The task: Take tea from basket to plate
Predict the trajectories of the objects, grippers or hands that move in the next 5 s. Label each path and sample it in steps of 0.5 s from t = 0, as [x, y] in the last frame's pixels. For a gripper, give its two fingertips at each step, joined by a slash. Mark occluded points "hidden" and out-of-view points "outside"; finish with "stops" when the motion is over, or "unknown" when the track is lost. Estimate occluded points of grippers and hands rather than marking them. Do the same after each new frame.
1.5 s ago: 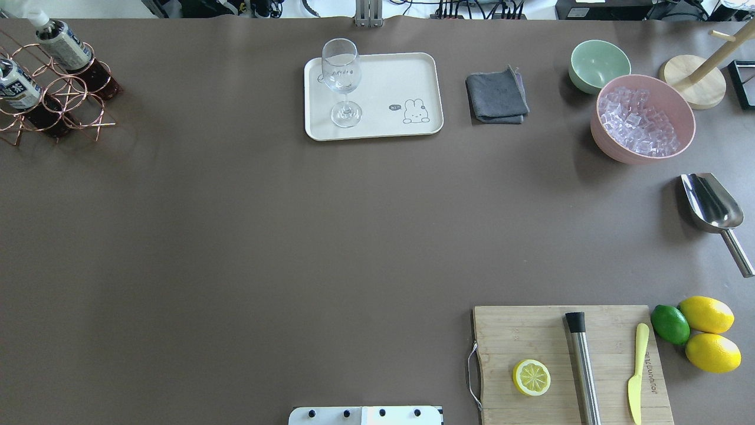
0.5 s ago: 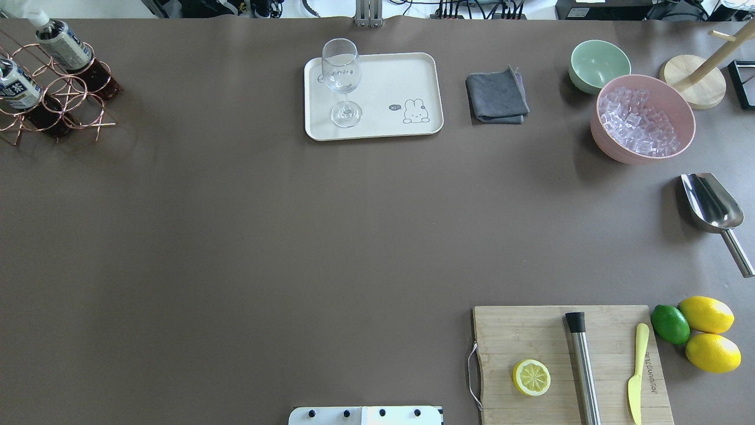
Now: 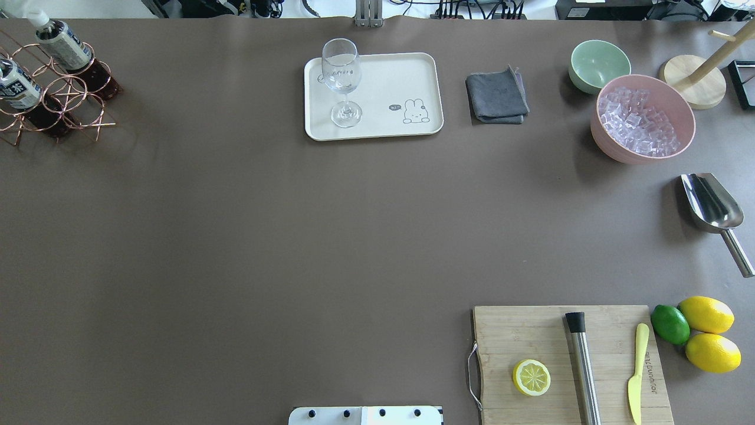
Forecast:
copper wire basket: [35, 90] [35, 90] [35, 90] [35, 90] [35, 90] [35, 90] [35, 90] [35, 90] [35, 90] [35, 90] [52, 99]
tea bottle with white cap: [74, 57] [74, 57] [74, 57] [74, 57] [74, 57] [74, 57] [74, 57] [74, 57] [74, 57] [74, 57] [94, 64]
tea bottle with white cap: [26, 94] [26, 94] [26, 94] [26, 94] [26, 94] [26, 94] [26, 94] [26, 94] [26, 94] [26, 94] [45, 106]
robot's right gripper: outside outside outside outside outside outside outside outside [674, 115]/[695, 97] [578, 108]/[601, 81] [505, 124]/[529, 93]

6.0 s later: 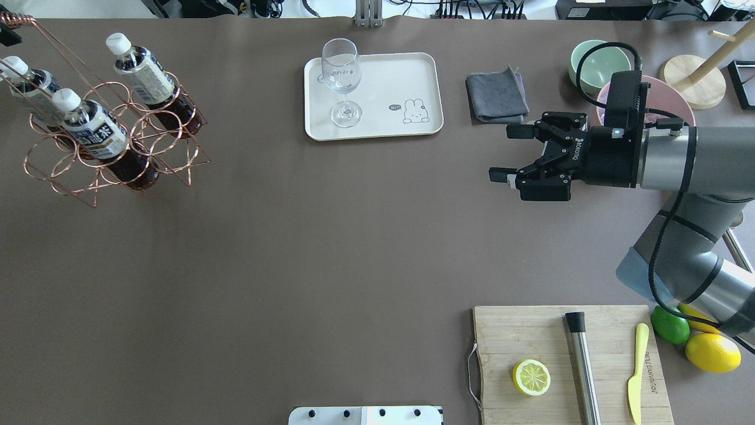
copper wire basket: [106, 127] [192, 161] [278, 194] [312, 210] [359, 245] [376, 253] [377, 257] [383, 263] [393, 267] [401, 272] [403, 275]
tea bottle with white cap: [157, 87] [240, 118] [323, 149] [357, 166] [400, 205] [415, 214] [419, 218] [428, 224] [440, 231] [450, 237] [451, 239]
tea bottle with white cap: [106, 141] [194, 175] [282, 209] [314, 224] [362, 261] [380, 270] [381, 273] [385, 279] [393, 283] [400, 287] [401, 289]
tea bottle with white cap: [47, 105] [133, 141] [218, 177] [253, 183] [302, 225] [319, 235] [327, 235] [336, 235] [345, 234] [353, 233] [355, 234]
robot's left gripper: [19, 44]/[19, 31] [138, 81]/[136, 68] [255, 124]/[252, 110] [297, 157]/[295, 143] [349, 194]/[347, 181] [371, 191]/[369, 179] [391, 210]/[389, 197] [395, 216]/[393, 203] [399, 228]/[397, 214] [401, 239]/[400, 225] [406, 251]/[405, 237]
robot's right gripper: [490, 172]/[506, 133] [497, 178]/[510, 137] [498, 179]/[512, 138] [510, 185]/[521, 143] [515, 190]/[526, 148] [515, 192]/[526, 150] [515, 196]/[525, 154] [500, 202]/[512, 159] [491, 209]/[503, 166] [475, 224]/[488, 180] [463, 231]/[477, 187]

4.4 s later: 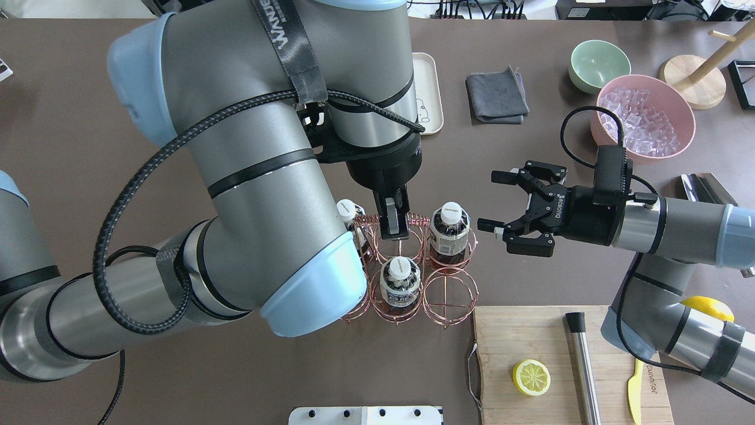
tea bottle with white cap: [449, 236] [451, 239] [452, 241] [454, 243] [455, 245] [456, 245] [456, 243] [457, 242] [462, 228] [470, 211] [481, 202]
robot's left gripper: [401, 238]/[399, 223] [405, 249]/[404, 234] [408, 255]/[407, 241] [409, 256]/[408, 241] [411, 260]/[409, 245] [414, 268]/[412, 253] stops
robot's right gripper: [478, 220]/[491, 177] [464, 230]/[478, 187] [456, 236]/[471, 192] [444, 250]/[461, 204] [442, 243]/[458, 202] [441, 226]/[448, 208] [443, 222]/[449, 206] [443, 223]/[450, 207] [442, 214]/[450, 197] [451, 179]/[459, 160] [474, 157]/[482, 138]

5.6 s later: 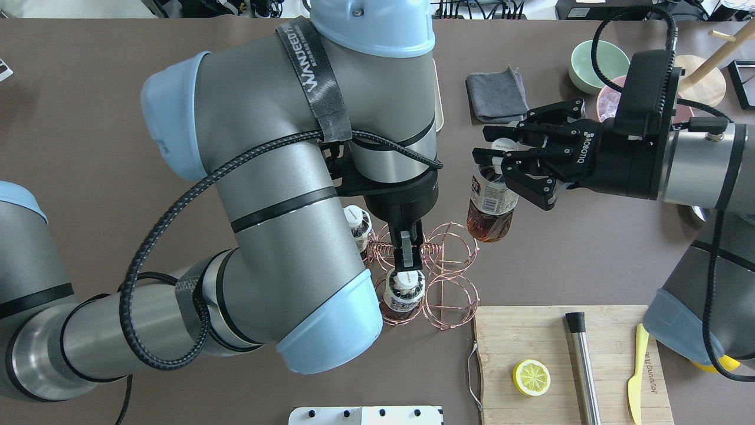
copper wire basket: [407, 277] [406, 277] [399, 270] [360, 241] [271, 188] [178, 141] [125, 115] [76, 94] [53, 93] [37, 96] [51, 89]
tea bottle with white cap: [494, 192] [489, 134] [477, 98] [461, 78] [437, 60] [423, 53] [419, 68] [415, 84] [414, 88] stops
tea bottle with white cap: [403, 295] [403, 295] [397, 287] [359, 260] [268, 207] [171, 157] [114, 124] [58, 99] [29, 98] [9, 103] [34, 97]
tea bottle with white cap: [360, 235] [360, 235] [349, 233] [305, 213] [221, 156] [132, 102] [84, 73] [35, 54] hidden hidden [20, 64]
robot's left gripper: [413, 268]/[411, 254] [412, 268]/[411, 254] [402, 251]/[401, 237] [332, 206]/[333, 191] [216, 132]/[220, 119] [96, 64]/[103, 53] [23, 32]/[32, 23] outside outside outside outside
robot's right gripper: [473, 152]/[482, 134] [467, 92]/[477, 76] [452, 56]/[463, 41] [443, 40]/[455, 28] [418, 5]/outside outside [411, 22]/[425, 15] [410, 43]/[423, 36] [408, 49]/[421, 42] [399, 56]/[432, 39] [402, 61]/[439, 41]

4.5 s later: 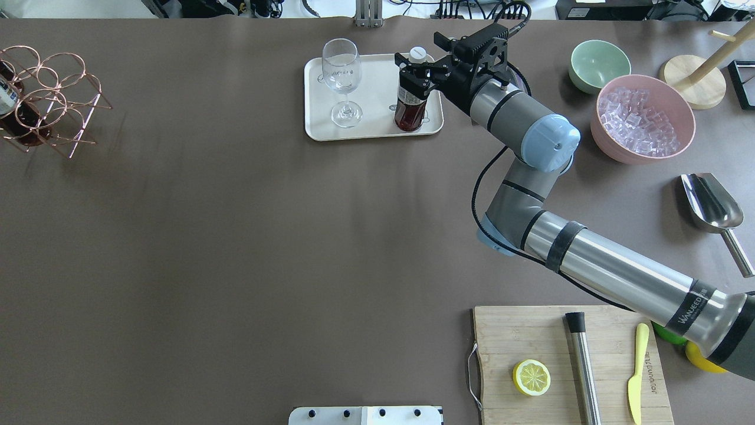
copper wire basket: [35, 97] [52, 90] [64, 98] [69, 101] stops
tea bottle with white cap: [7, 104] [34, 98] [40, 101] [44, 102] stops
tea bottle with white cap: hidden [20, 63] [26, 62] [30, 61] stops
robot's right gripper: [398, 57]/[434, 38] [403, 62]/[440, 42] [417, 106]/[452, 83] [458, 175]/[490, 151] [529, 205]/[562, 189] [616, 209]/[656, 207] [749, 230]/outside outside stops

